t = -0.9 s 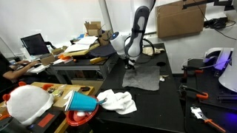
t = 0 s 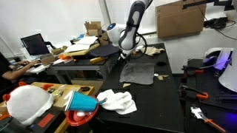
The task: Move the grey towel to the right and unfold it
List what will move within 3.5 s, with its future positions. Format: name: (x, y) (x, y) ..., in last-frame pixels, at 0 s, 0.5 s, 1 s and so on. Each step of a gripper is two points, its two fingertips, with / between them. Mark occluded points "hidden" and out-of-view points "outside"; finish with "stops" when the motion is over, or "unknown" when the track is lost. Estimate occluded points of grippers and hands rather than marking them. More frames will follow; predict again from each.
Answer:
gripper: (129, 61)/(126, 63) (138, 59)/(129, 65) (152, 61)/(143, 66) (160, 58)/(153, 63) (159, 55)/(154, 60) (150, 46)/(146, 51) (142, 38)/(140, 42) unknown

